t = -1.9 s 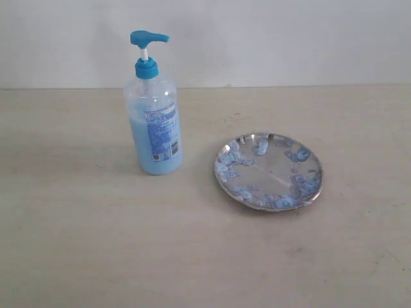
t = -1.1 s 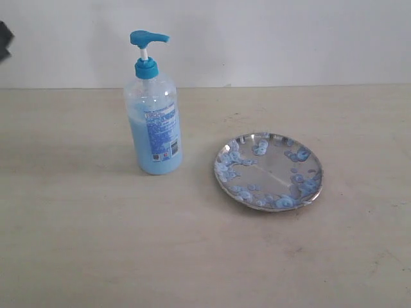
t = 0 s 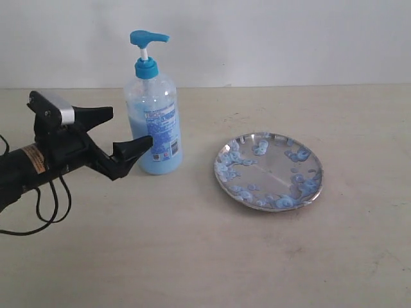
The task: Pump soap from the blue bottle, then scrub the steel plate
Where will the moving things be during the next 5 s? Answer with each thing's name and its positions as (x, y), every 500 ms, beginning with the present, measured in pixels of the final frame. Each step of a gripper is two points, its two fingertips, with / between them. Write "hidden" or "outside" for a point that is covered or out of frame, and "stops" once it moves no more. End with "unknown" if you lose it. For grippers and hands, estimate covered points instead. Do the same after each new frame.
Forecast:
blue soap pump bottle: (153, 116) (153, 116) (154, 113) (160, 114) (179, 115) (184, 115) (190, 114) (191, 113) (189, 112) (187, 111) (187, 116)
robot's left gripper: (116, 111)/(151, 140) (143, 96)/(174, 126) (157, 101)/(183, 123) (164, 104)/(188, 129) (184, 106)/(204, 140) (185, 106)/(205, 140) (191, 102)/(212, 137) (191, 102)/(212, 136) (190, 102)/(211, 136) (189, 102)/(210, 136) (193, 108)/(217, 132)
robot's right gripper: outside outside outside outside outside (274, 7)/(274, 7) (205, 44)/(205, 44) (219, 36)/(219, 36) (211, 48)/(211, 48) (197, 55)/(197, 55) outside

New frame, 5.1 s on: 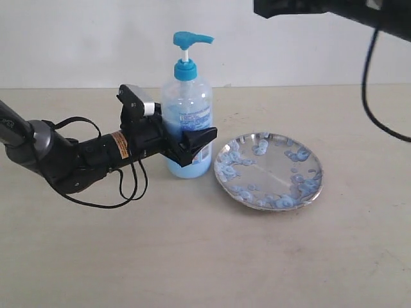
robot's left gripper: (191, 108)/(216, 129) (191, 108)/(218, 132) (179, 81)/(210, 109) (89, 3)/(93, 6) outside outside outside stops
robot's right gripper: outside (344, 71)/(344, 71) (346, 77)/(346, 77) (346, 92)/(346, 92) outside (315, 119)/(315, 119) (284, 171)/(284, 171) (252, 182)/(252, 182) (286, 181)/(286, 181) (297, 166)/(297, 166) (306, 153)/(306, 153)

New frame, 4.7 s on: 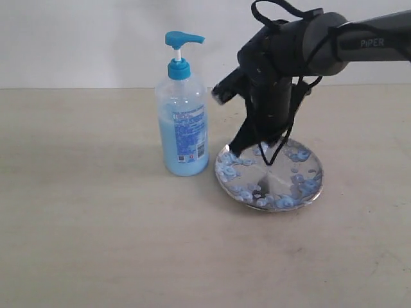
robot's right gripper: (268, 141)/(268, 141) (277, 148)/(277, 148) (318, 41)/(318, 41) outside outside outside outside stops

